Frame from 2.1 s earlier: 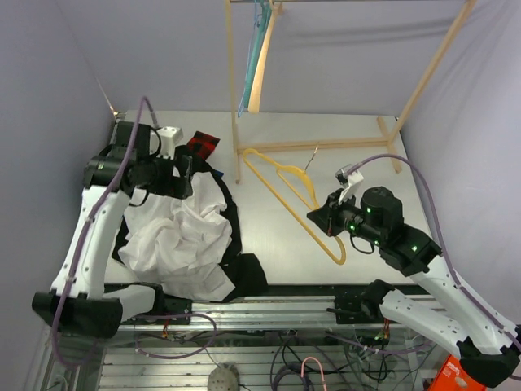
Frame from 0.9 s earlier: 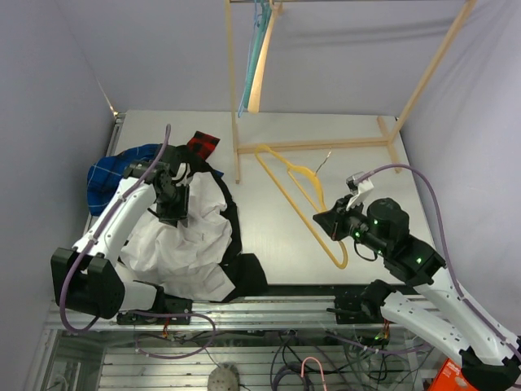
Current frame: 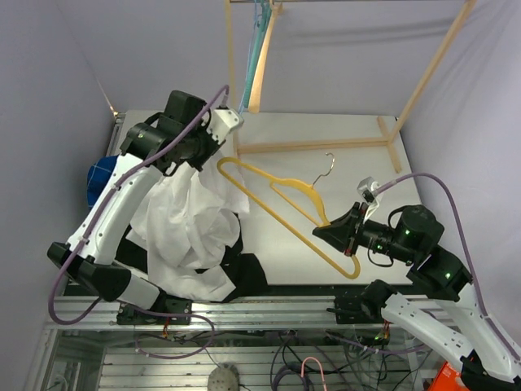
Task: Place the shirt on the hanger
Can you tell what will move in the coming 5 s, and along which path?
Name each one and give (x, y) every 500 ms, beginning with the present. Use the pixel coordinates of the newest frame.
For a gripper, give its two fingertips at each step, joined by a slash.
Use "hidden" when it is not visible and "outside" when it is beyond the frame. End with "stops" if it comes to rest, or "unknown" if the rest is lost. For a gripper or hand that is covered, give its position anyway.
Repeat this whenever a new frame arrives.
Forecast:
white shirt: (189, 225) (185, 228) (185, 229) (184, 229) (186, 238) (183, 231) stops
yellow hanger: (293, 207) (284, 212) (271, 210) (257, 210) (261, 216) (252, 211) (247, 213) (243, 211) (234, 211) (224, 212) (225, 214)
robot's left gripper: (209, 157)/(209, 157) (201, 167)/(201, 167) (203, 175)/(203, 175) (210, 177)/(210, 177) (209, 209)/(209, 209) (219, 194)/(219, 194) (233, 207)/(233, 207) (234, 205)/(234, 205) (218, 188)/(218, 188) (218, 193)/(218, 194) (182, 140)/(202, 173)
robot's right gripper: (313, 230)/(314, 229) (304, 230)/(305, 229) (288, 224)/(288, 223) (273, 232)/(274, 231) (278, 226)/(279, 225) (272, 227)/(273, 225) (256, 233)/(256, 232) (253, 225)/(254, 224) (250, 220)/(251, 219) (241, 226)/(241, 224) (243, 227)/(243, 226)

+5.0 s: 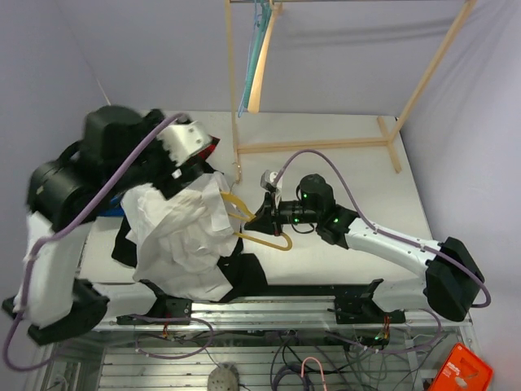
yellow hanger: (225, 214) (233, 205) (233, 205) (233, 214) (231, 217) (223, 209) (222, 209) (226, 205) (227, 202) (228, 199) (225, 198)
robot's left gripper: (166, 139)/(189, 173) (144, 201)/(157, 234) (146, 195)/(159, 226) (147, 192)/(147, 192) (132, 170)/(132, 170) (127, 172)/(137, 205) (155, 146)/(174, 177) (198, 176)/(218, 196) (175, 184)/(204, 197) (183, 175)/(212, 190) (185, 171)/(211, 188)
robot's right gripper: (244, 226)/(245, 225) (252, 216)/(253, 215) (252, 217)/(252, 216) (254, 225)/(254, 223) (255, 227)/(255, 226) (244, 221)/(244, 219) (244, 220)/(244, 219) (245, 217)/(245, 216) (245, 213)/(246, 212) (244, 210)/(244, 209) (239, 209)/(240, 208)

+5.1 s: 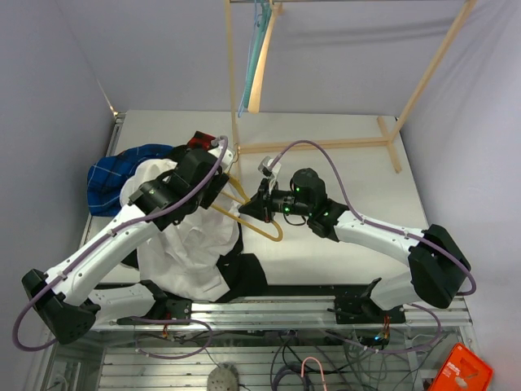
yellow hanger: (224, 198) (224, 198) (217, 200) (208, 206) (196, 216) (197, 217) (200, 219) (202, 221) (202, 219) (201, 222) (202, 212)
robot's left gripper: (184, 174)/(205, 189) (192, 181)/(197, 185) (200, 173)/(200, 173) (211, 190)/(211, 190) (219, 222)/(219, 222) (208, 177)/(222, 206) (164, 132)/(183, 162) (181, 168)/(193, 194) (180, 176)/(192, 203) (198, 214)/(199, 216) (204, 214)/(204, 215)
robot's right gripper: (239, 209)/(240, 208) (239, 209)/(240, 208) (232, 214)/(232, 213) (223, 225)/(223, 224) (217, 231)/(217, 230) (217, 231)/(218, 230) (217, 230)/(217, 229) (219, 234)/(219, 233) (219, 234)/(219, 233) (219, 234)/(219, 233) (226, 236)/(229, 219)

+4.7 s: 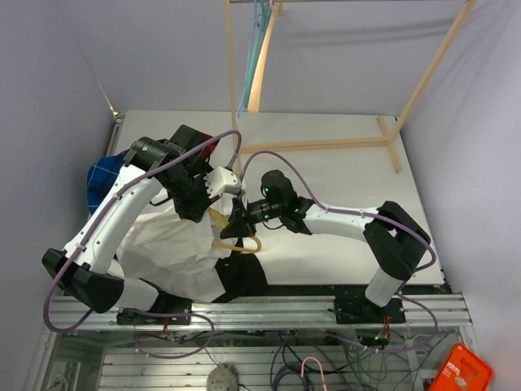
white shirt: (174, 235) (176, 235) (187, 223) (188, 223) (189, 222) (189, 221) (189, 222) (185, 225) (183, 227) (183, 226) (182, 223)
yellow hanger: (201, 225) (203, 199) (218, 186) (219, 183) (220, 180) (222, 177) (218, 179) (207, 180) (204, 183) (204, 177) (200, 174)
robot's left gripper: (200, 220)/(201, 221) (200, 198)/(200, 200) (214, 183)/(214, 185) (214, 183)/(215, 185) (217, 175)/(218, 177) (219, 174)/(219, 176) (218, 176)/(218, 178) (197, 176)/(198, 178) (193, 185)/(194, 187) (187, 170)/(187, 172) (180, 173)/(180, 175)
robot's right gripper: (220, 236)/(220, 235) (261, 212)/(273, 187) (279, 218)/(292, 208) (270, 202)/(278, 193) (265, 205)/(270, 198) (258, 205)/(261, 202) (255, 202)/(255, 201) (274, 187)/(274, 187) (281, 181)/(281, 181) (281, 175)/(281, 175) (269, 169)/(270, 169)

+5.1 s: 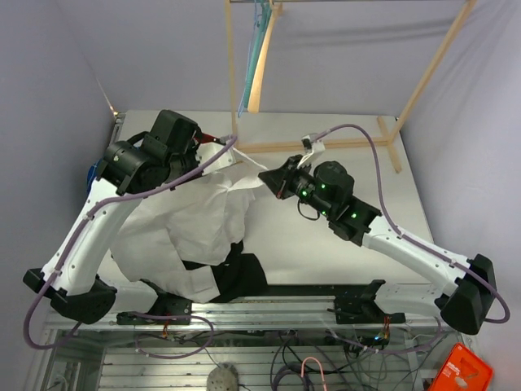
white shirt: (182, 222) (186, 216) (192, 214) (209, 221) (214, 223) (208, 234) (206, 239) stops
yellow hanger: (199, 173) (199, 169) (205, 168) (228, 178) (235, 178) (219, 193) (209, 209) (204, 218) (207, 218) (207, 218) (203, 211)
robot's left gripper: (181, 168)/(182, 170) (193, 158)/(194, 160) (203, 150)/(204, 152) (232, 175)/(232, 177) (244, 172)/(244, 174) (220, 191)/(220, 193) (206, 211)/(206, 213) (202, 224)/(202, 226) (209, 223)/(208, 225) (211, 215)/(210, 217) (205, 205)/(204, 208)
robot's right gripper: (260, 174)/(261, 174) (206, 202)/(207, 201) (198, 199)/(199, 198) (183, 206)/(183, 205) (168, 204)/(185, 180) (268, 208)/(292, 172) (259, 258)/(275, 222) (279, 235)/(287, 216) (275, 231)/(292, 197) (281, 234)/(297, 196) (294, 236)/(303, 217)

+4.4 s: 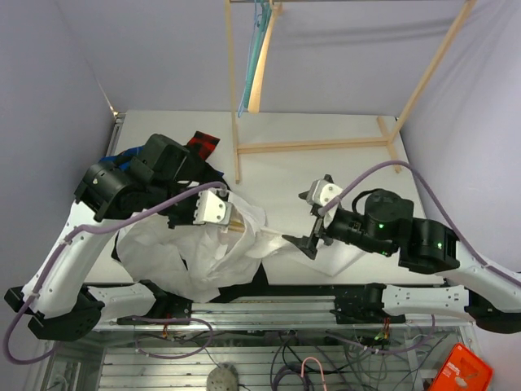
robot's left gripper: (210, 219)/(209, 221) (206, 205)/(205, 207) (204, 215)/(203, 217) (205, 223)/(204, 226) (208, 207)/(208, 210) (211, 208)/(210, 210) (213, 207)/(213, 209) (213, 207)/(213, 209) (213, 207)/(213, 209) (213, 207)/(213, 209) (215, 212)/(215, 214)
robot's right gripper: (281, 234)/(296, 196) (289, 241)/(299, 216) (313, 215)/(314, 214) (298, 211)/(318, 177) (294, 242)/(303, 205) (274, 237)/(279, 202) (263, 251)/(264, 215) (268, 247)/(271, 218) (264, 245)/(267, 219) (256, 240)/(258, 219) (253, 231)/(254, 219)

